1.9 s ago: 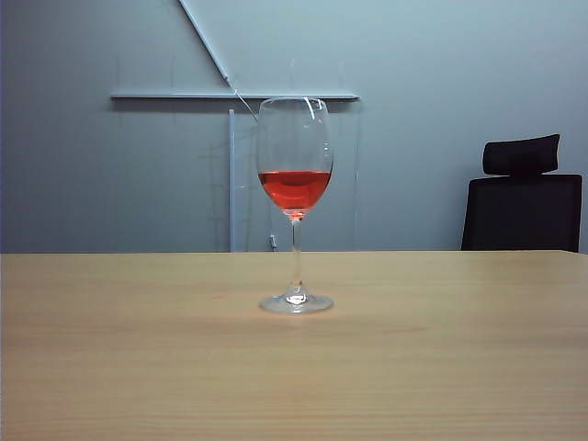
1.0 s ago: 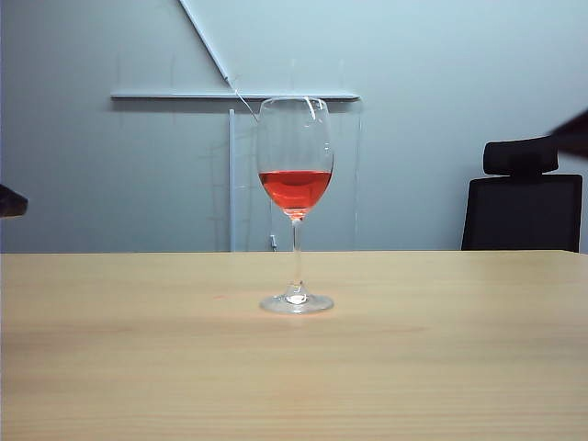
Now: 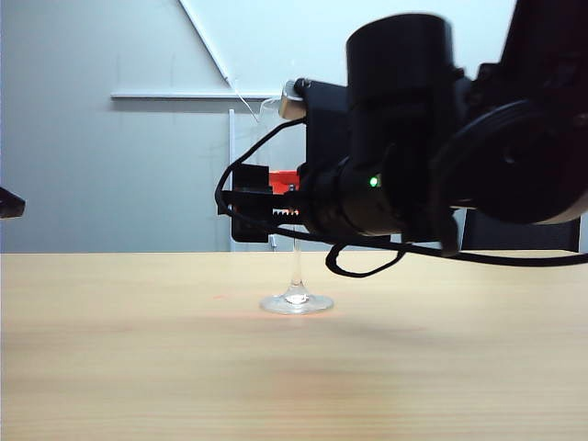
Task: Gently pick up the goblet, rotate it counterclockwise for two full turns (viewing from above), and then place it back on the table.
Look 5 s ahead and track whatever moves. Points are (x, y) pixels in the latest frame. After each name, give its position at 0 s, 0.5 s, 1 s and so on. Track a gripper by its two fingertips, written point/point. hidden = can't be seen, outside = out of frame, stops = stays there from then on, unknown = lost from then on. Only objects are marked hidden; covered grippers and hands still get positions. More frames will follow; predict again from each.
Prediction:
goblet with red liquid: (296, 205) (293, 205) (291, 205) (292, 203) (294, 199) (296, 164) (316, 129) (317, 131) (267, 96) (307, 77) (322, 118)
robot's left gripper: (24, 208)/(24, 208) (24, 208)/(24, 208) (24, 208)/(24, 208) (24, 208)/(24, 208) (24, 208)/(24, 208) (24, 208)/(24, 208) (22, 186)/(22, 186) (22, 183)/(22, 183) (19, 165)/(19, 165) stops
robot's right gripper: (248, 215)/(318, 219) (253, 232)/(312, 234) (266, 240)/(307, 245) (272, 228)/(305, 233) (284, 228)/(289, 229) (285, 225)/(290, 226) (310, 151)/(315, 152) (306, 169)/(310, 170) (273, 138)/(278, 137) (299, 110)/(304, 110) (320, 156)/(324, 159)

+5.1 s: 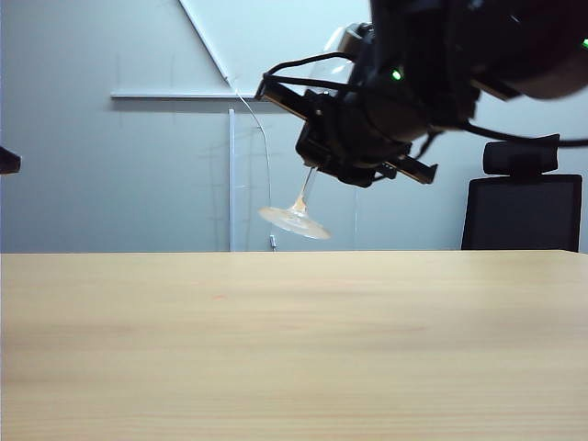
goblet with red liquid: (326, 129) (296, 117) (271, 109) (274, 108) (315, 139) (318, 186) (304, 200) (301, 205) stops
robot's left gripper: (19, 164)/(19, 164) (18, 158)/(18, 158) (17, 152)/(17, 152) (17, 152)/(17, 152) (17, 152)/(17, 152) (15, 143)/(15, 143) (15, 142)/(15, 142) (15, 142)/(15, 142) (14, 140)/(14, 140) outside outside
robot's right gripper: (310, 162)/(314, 164) (295, 152)/(300, 152) (284, 147)/(288, 146) (265, 147)/(271, 147) (310, 181)/(314, 182) (310, 223)/(314, 223) (293, 231)/(297, 231) (291, 231)/(298, 231) (290, 235)/(317, 234) (329, 192)/(358, 192) (444, 35)/(444, 36)

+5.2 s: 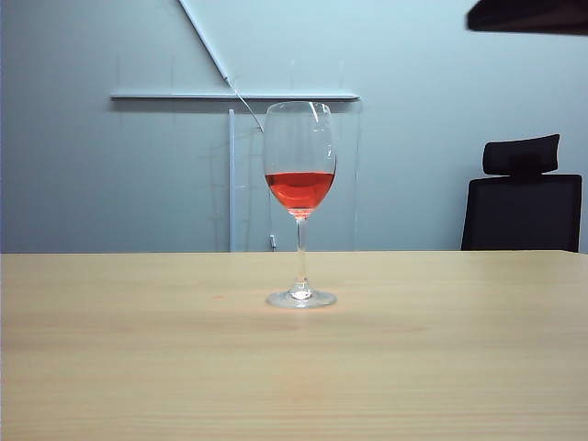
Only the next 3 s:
robot's right gripper: (477, 15)/(477, 15) (510, 27)/(510, 27) (510, 29)/(510, 30) (576, 31)/(576, 31) outside outside outside

